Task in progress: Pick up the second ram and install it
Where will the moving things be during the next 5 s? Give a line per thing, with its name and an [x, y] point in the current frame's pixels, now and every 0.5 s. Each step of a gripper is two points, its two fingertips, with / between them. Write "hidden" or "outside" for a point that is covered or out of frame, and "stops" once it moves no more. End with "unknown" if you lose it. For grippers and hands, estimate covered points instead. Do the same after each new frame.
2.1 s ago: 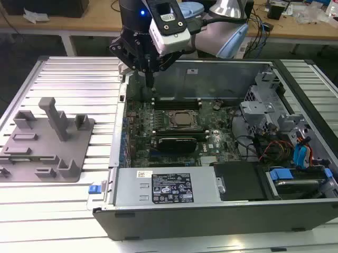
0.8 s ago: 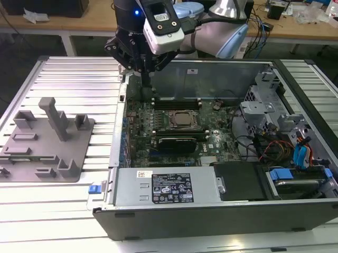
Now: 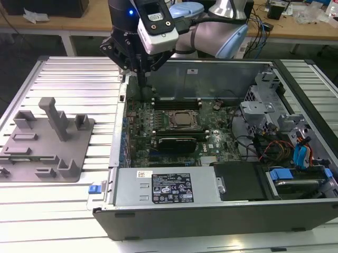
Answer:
gripper: [140, 95]/[140, 95] [136, 95]/[136, 95] [129, 95]/[129, 95] [121, 95]/[121, 95] [113, 95]/[113, 95] [104, 96]/[104, 96] [96, 96]/[96, 96] [88, 96]/[88, 96] [82, 96]/[82, 96] [77, 96]/[77, 96] [73, 96]/[73, 96]

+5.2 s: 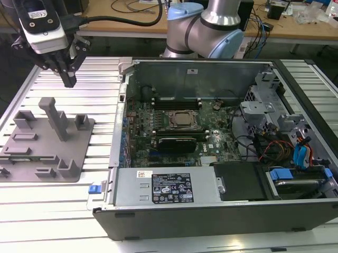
gripper: [72, 96]/[72, 96] [67, 96]/[67, 96] [63, 96]/[63, 96] [60, 96]/[60, 96] [56, 96]/[56, 96] [51, 96]/[51, 96] [48, 96]/[48, 96] [44, 97]/[44, 97] [38, 101]/[38, 101] [32, 104]/[32, 104] [28, 105]/[28, 105]

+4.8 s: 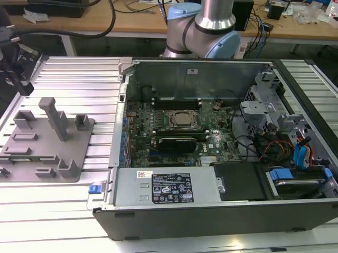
gripper: [30, 105]/[30, 105] [26, 109]/[26, 109] [23, 115]/[23, 115] [19, 119]/[19, 119] [19, 123]/[19, 123] [19, 124]/[19, 124] stops

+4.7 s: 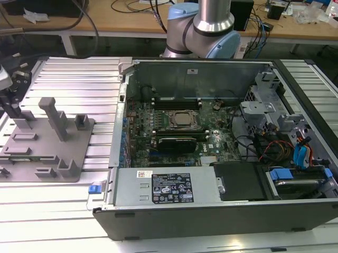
gripper: [19, 126]/[19, 126] [19, 126]/[19, 126] [19, 127]/[19, 127] [19, 129]/[19, 129] [19, 130]/[19, 130] [19, 131]/[19, 131] [20, 132]/[20, 132] [20, 133]/[20, 133] [19, 133]/[19, 133] [18, 136]/[18, 136] [19, 138]/[19, 138]

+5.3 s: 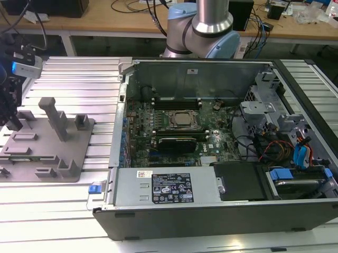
gripper: [19, 138]/[19, 138] [17, 139]/[17, 139] [17, 143]/[17, 143] [17, 146]/[17, 146] [18, 148]/[18, 148] [18, 150]/[18, 150] [19, 151]/[19, 151] [19, 151]/[19, 151] [21, 148]/[17, 155] [23, 148]/[17, 157] [23, 149]/[18, 158]

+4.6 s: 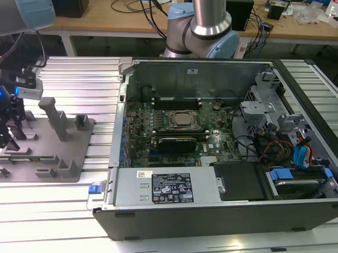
gripper: [23, 148]/[18, 157] [23, 150]/[18, 158] [22, 150]/[18, 159] [21, 151]/[17, 160] [21, 152]/[17, 161] [21, 153]/[17, 161] [21, 154]/[17, 163] [22, 156]/[19, 165] [23, 158]/[20, 166] stops

